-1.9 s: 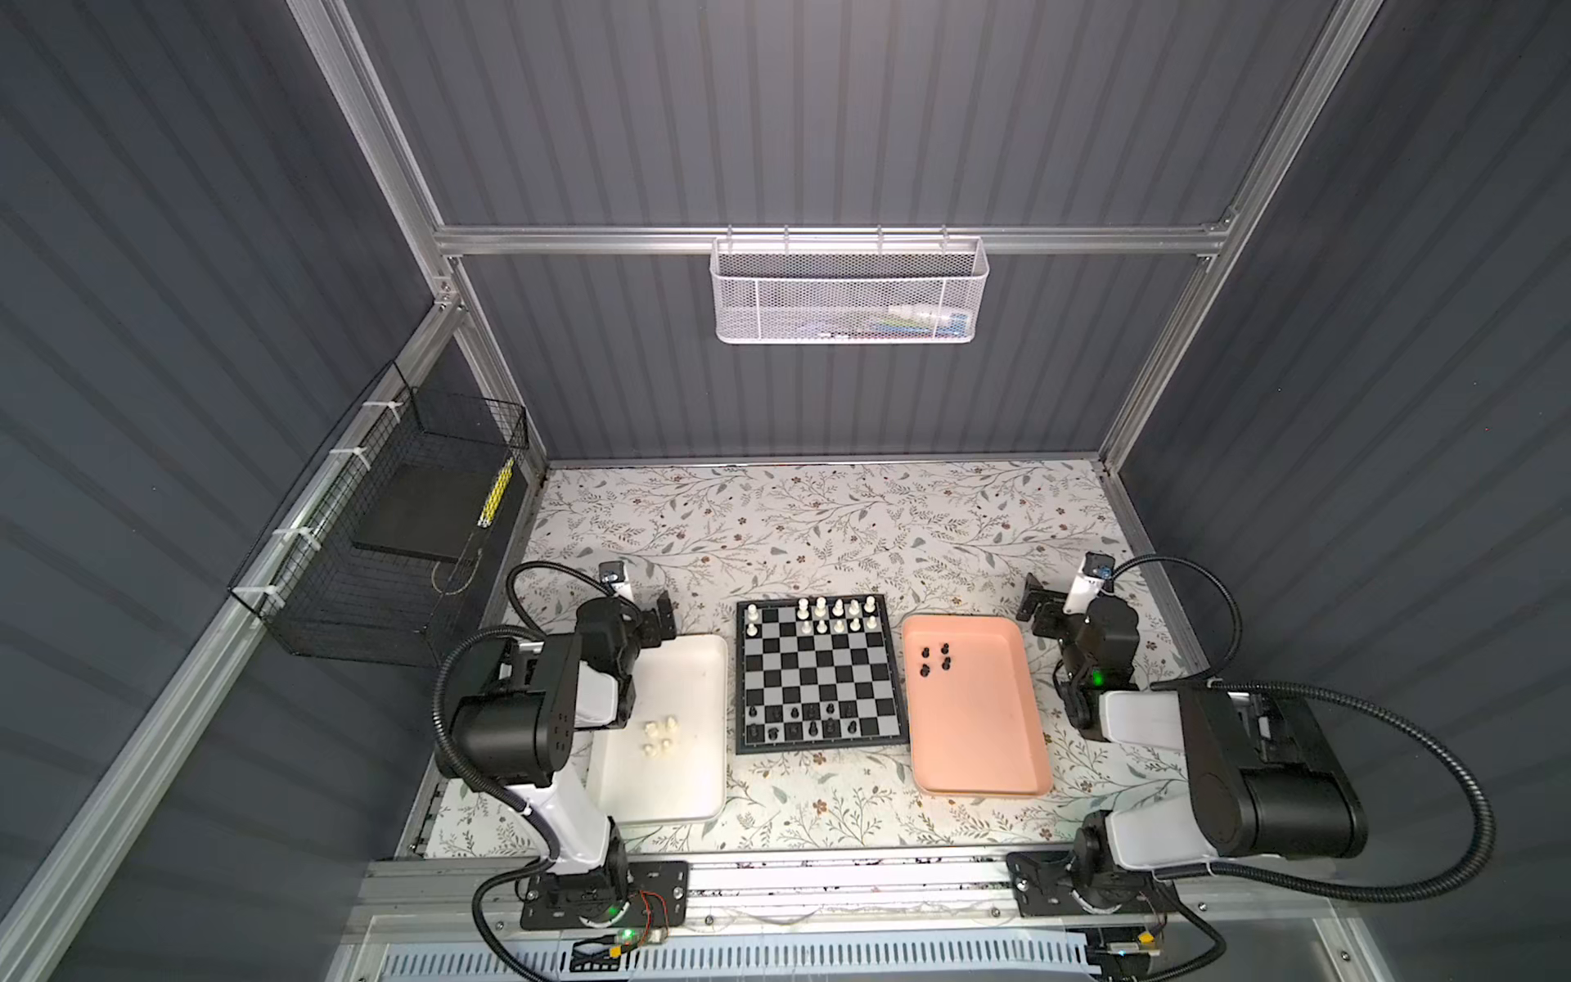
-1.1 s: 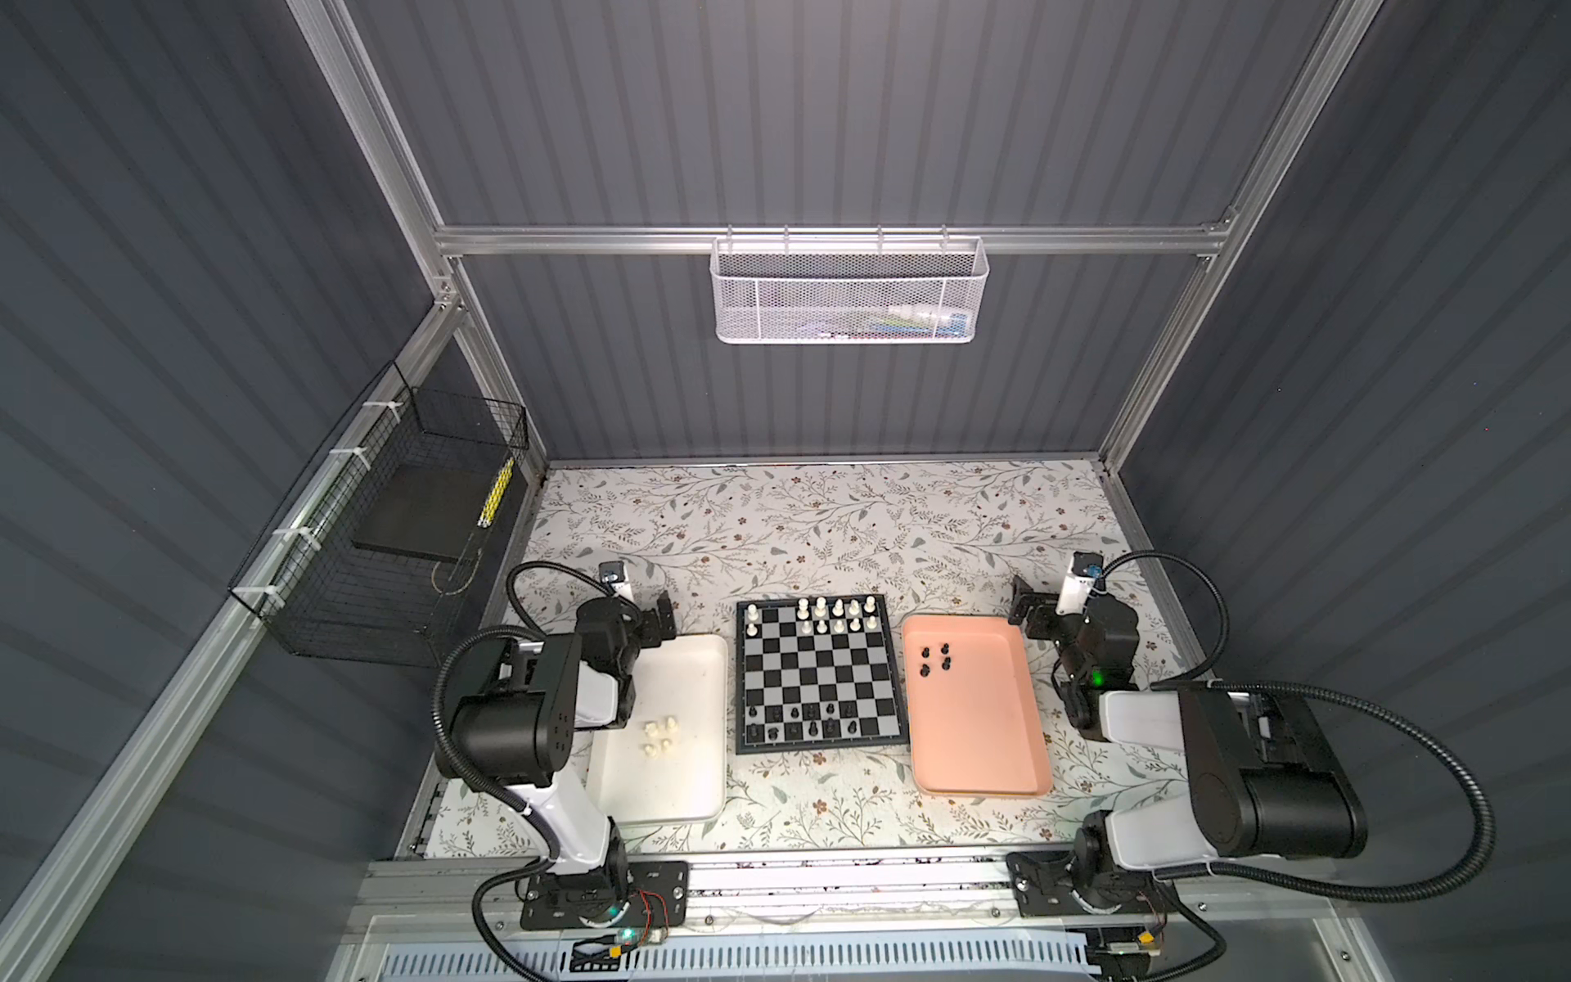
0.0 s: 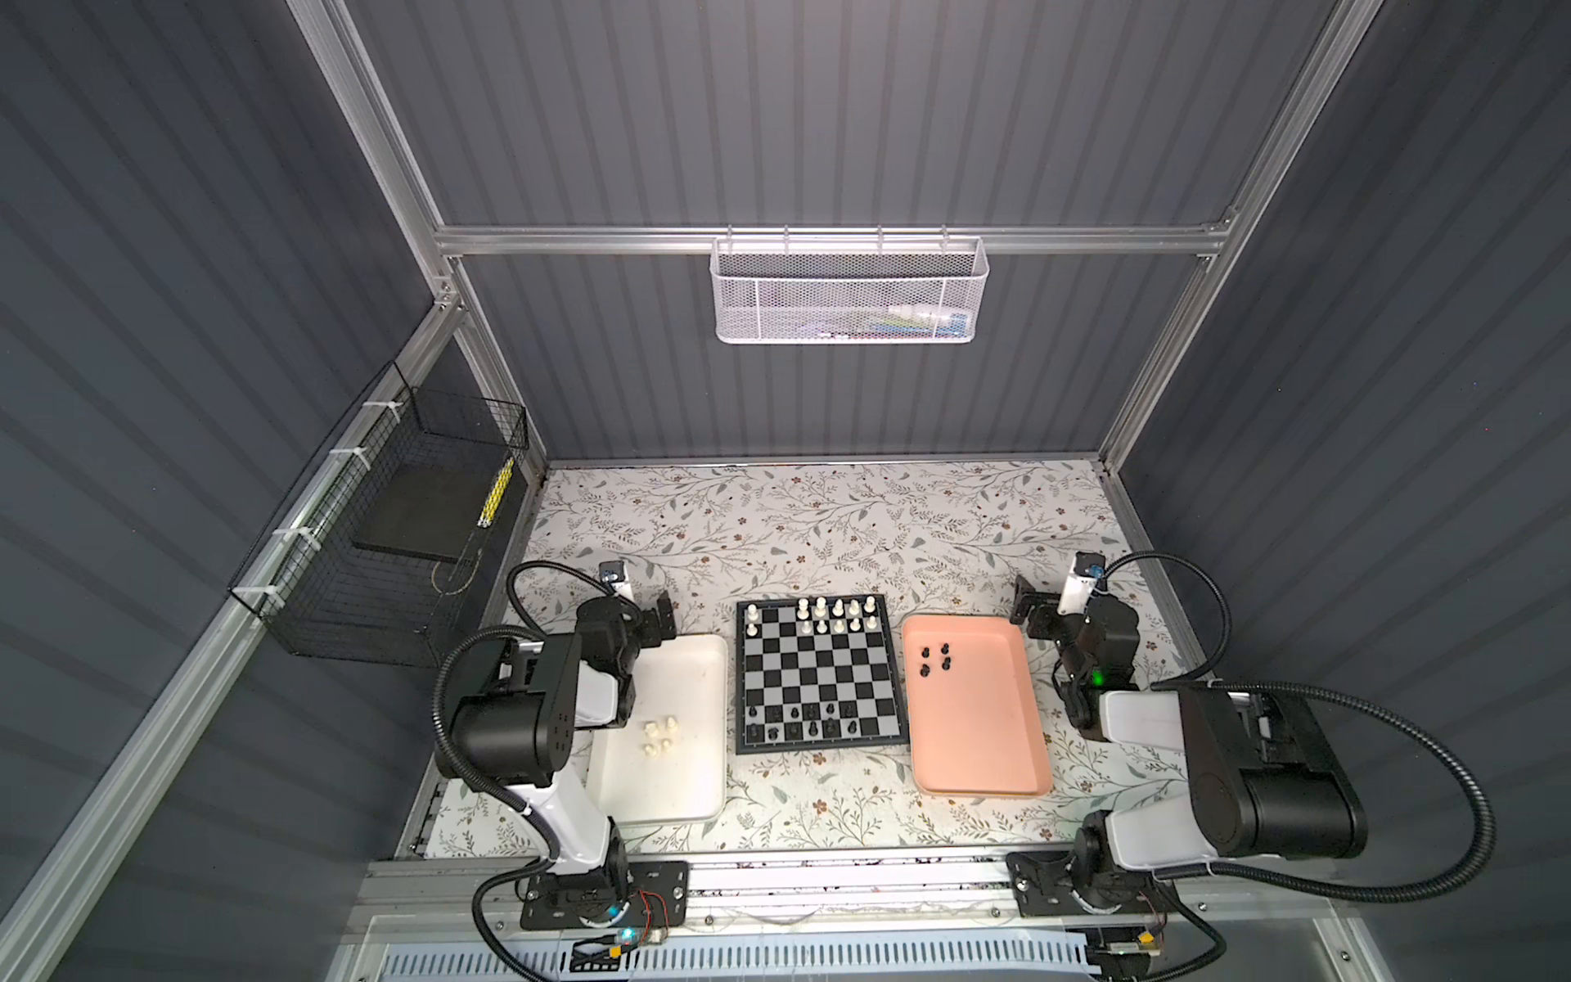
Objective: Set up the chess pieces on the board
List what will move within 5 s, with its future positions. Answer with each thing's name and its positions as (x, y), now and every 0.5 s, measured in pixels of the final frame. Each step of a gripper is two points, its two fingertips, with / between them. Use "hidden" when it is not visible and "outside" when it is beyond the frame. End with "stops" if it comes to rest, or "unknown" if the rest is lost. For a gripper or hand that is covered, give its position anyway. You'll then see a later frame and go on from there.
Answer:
left gripper: (658, 597)/(670, 597) (662, 595)/(674, 595) (657, 580)/(669, 580) (653, 569)/(666, 571) (649, 561)/(661, 566) (648, 572)/(660, 578) (653, 584)/(668, 594) stops
right gripper: (1014, 589)/(1021, 577) (1018, 589)/(1027, 577) (1034, 573)/(1046, 561) (1034, 575)/(1045, 561) (992, 622)/(996, 605) (968, 657)/(973, 640) (949, 661)/(951, 644) (945, 662)/(947, 645) (939, 664)/(941, 648) stops

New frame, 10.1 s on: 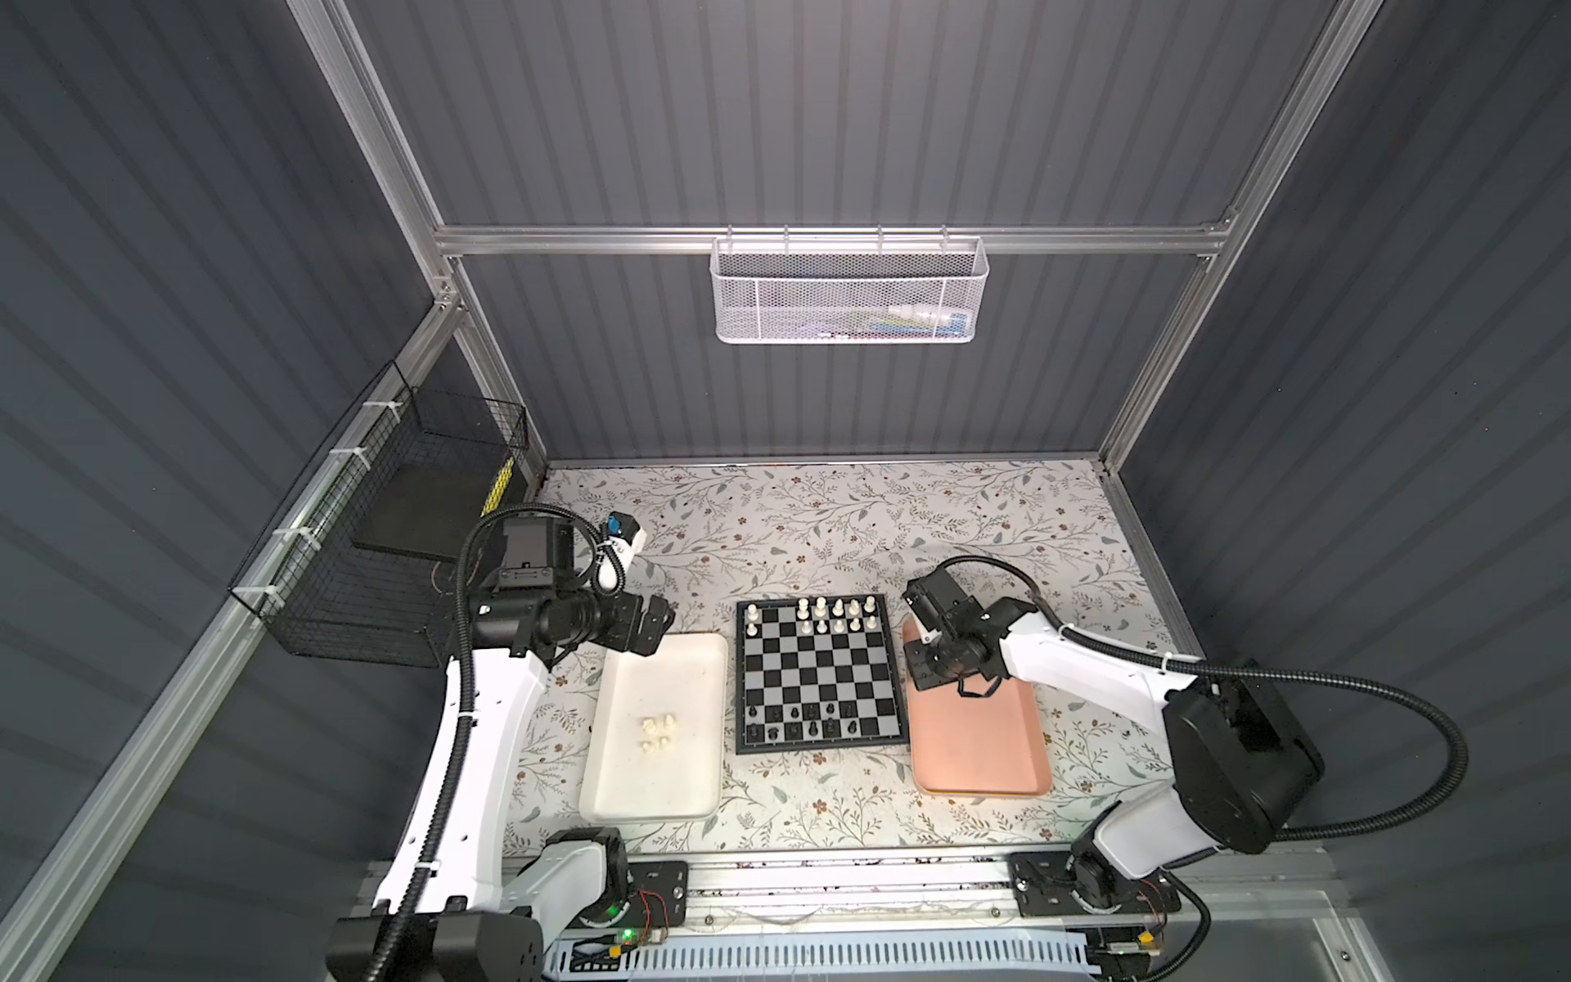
right gripper: (918, 675)/(918, 665) (933, 685)/(930, 675) (928, 712)/(925, 702) (899, 732)/(897, 723) (872, 736)/(869, 726) (863, 734)/(861, 724) (859, 732)/(857, 721) (859, 733)/(857, 720) (862, 732)/(857, 717) (904, 702)/(901, 685) (947, 684)/(946, 667)

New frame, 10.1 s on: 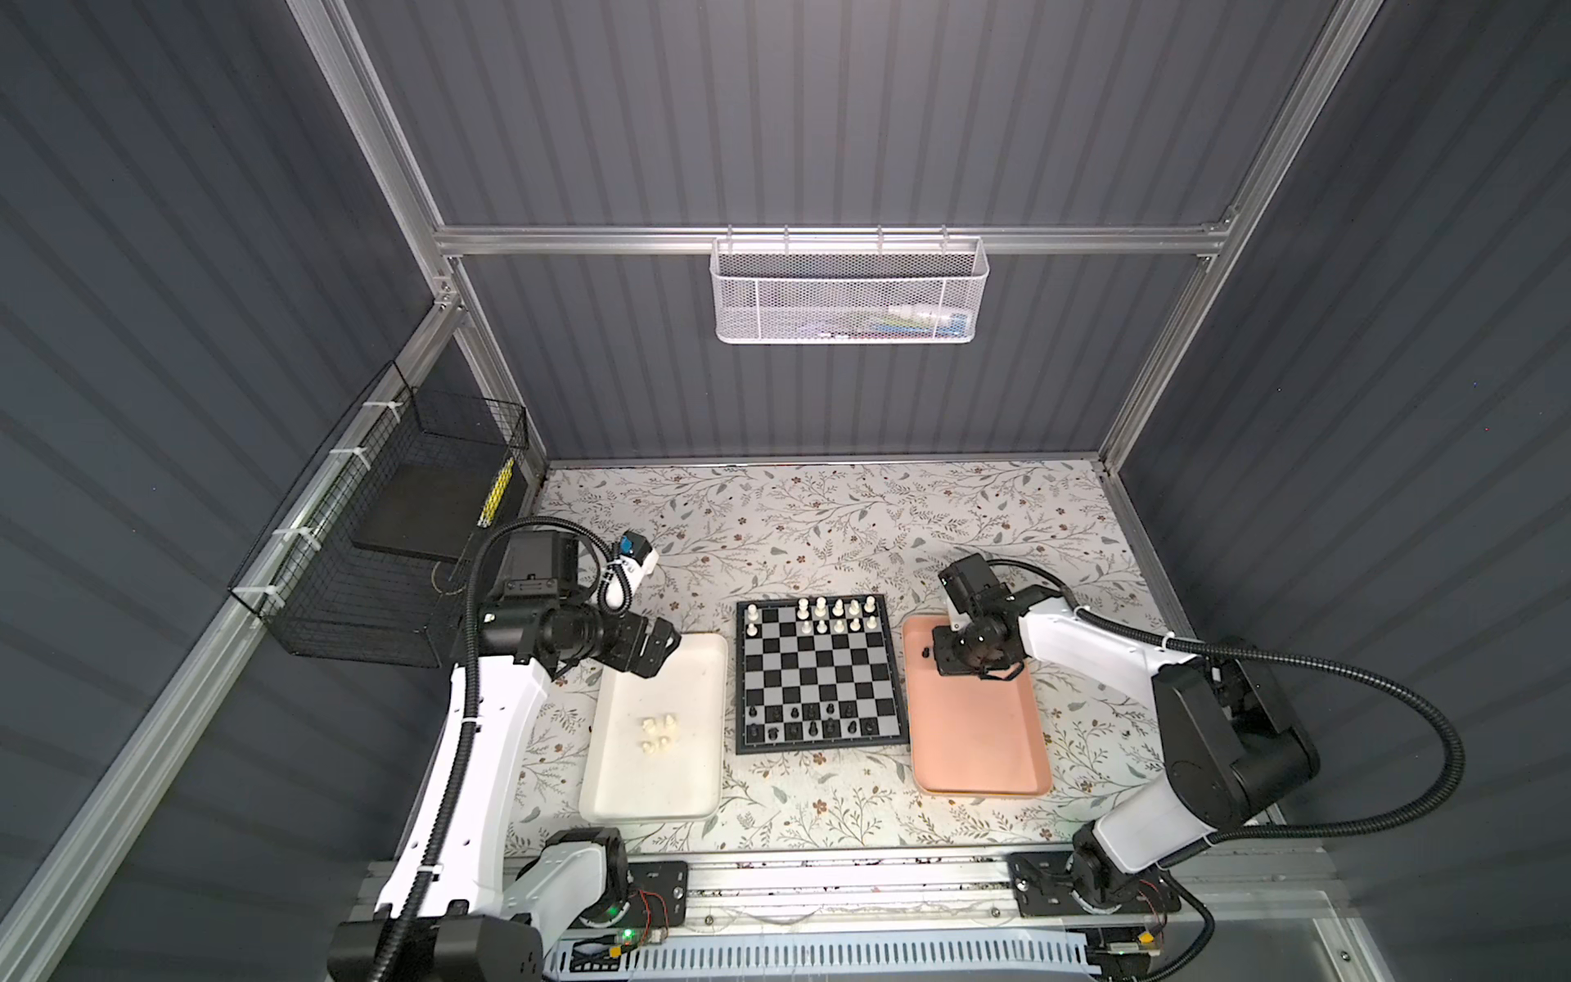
right gripper: (940, 668)/(940, 658) (933, 670)/(933, 660) (932, 671)/(931, 661) (924, 687)/(921, 677) (907, 709)/(904, 699) (886, 720)/(884, 710) (877, 723)/(875, 713) stops

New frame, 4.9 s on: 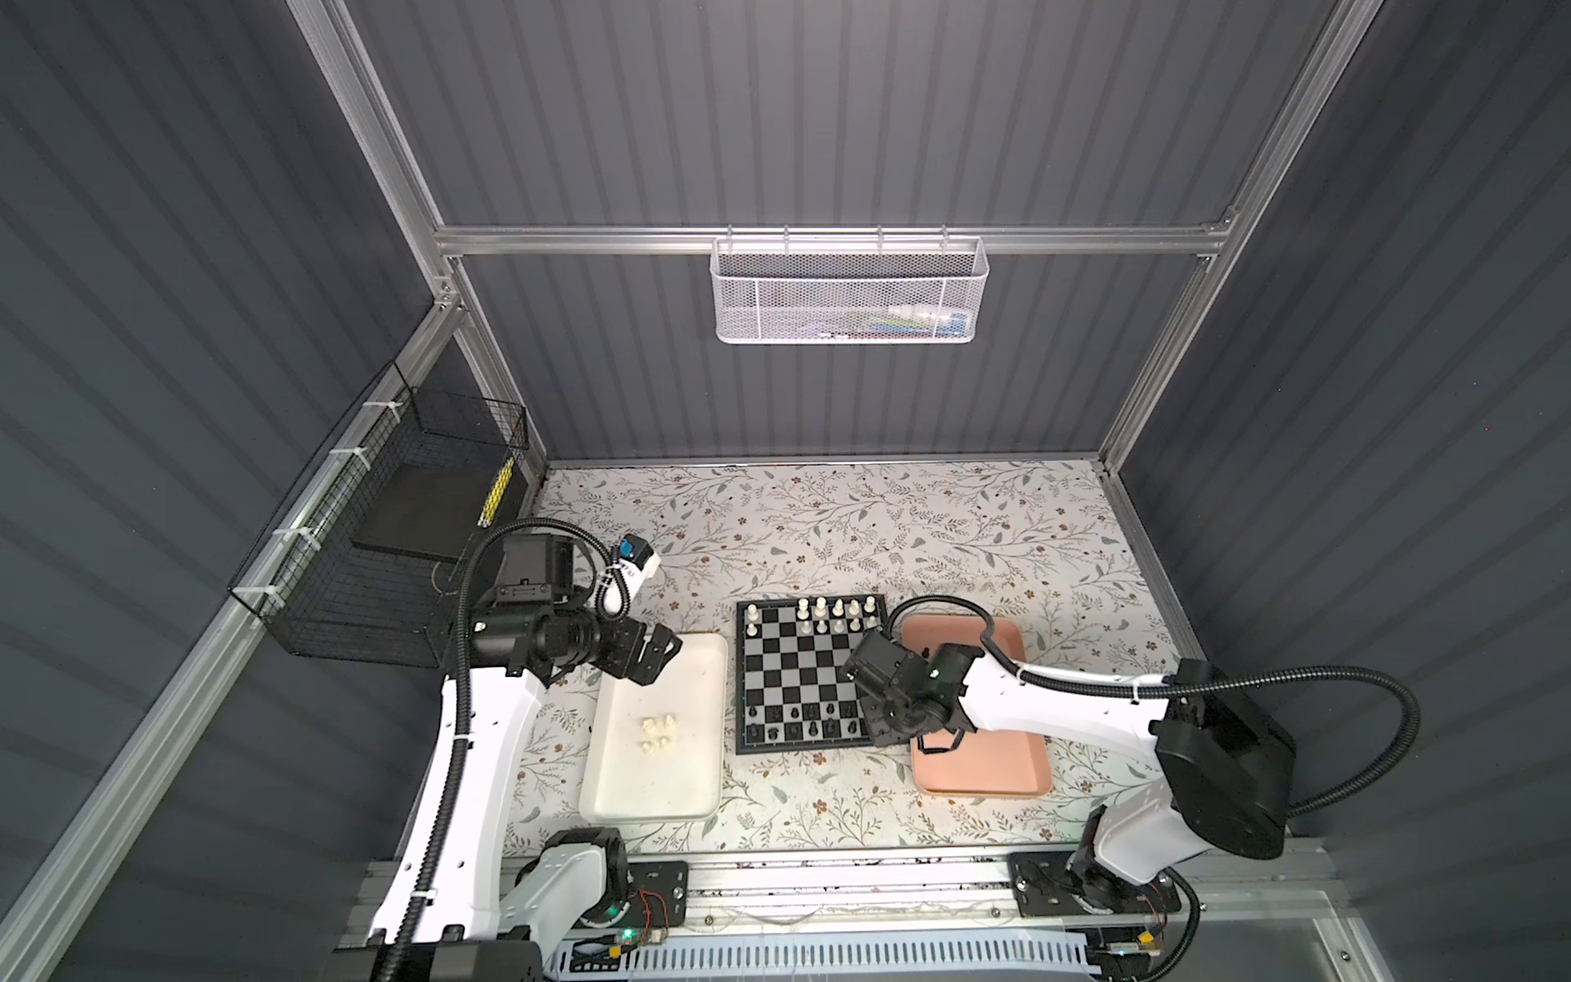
right gripper: (871, 732)/(869, 722) (879, 734)/(874, 719) (877, 722)/(872, 707) (917, 688)/(913, 673) (953, 682)/(953, 665) (963, 678)/(963, 661) (951, 658)/(951, 640) (942, 650)/(942, 633) stops

